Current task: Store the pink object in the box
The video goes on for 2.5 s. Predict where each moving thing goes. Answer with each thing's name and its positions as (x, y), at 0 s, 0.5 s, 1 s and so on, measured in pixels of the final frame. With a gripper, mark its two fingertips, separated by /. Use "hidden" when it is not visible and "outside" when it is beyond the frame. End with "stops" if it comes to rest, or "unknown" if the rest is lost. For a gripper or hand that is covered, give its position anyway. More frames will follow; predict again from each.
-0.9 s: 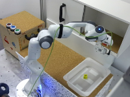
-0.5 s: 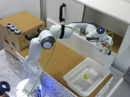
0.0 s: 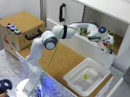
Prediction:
pink block: (105, 44) (106, 43) (106, 43) (105, 44) (104, 48) (99, 58)
gripper: (109, 44)/(101, 41) (109, 43)/(101, 41) (107, 43)/(103, 41) (108, 44)/(105, 43) (105, 48)/(102, 47) (101, 58)/(98, 56)

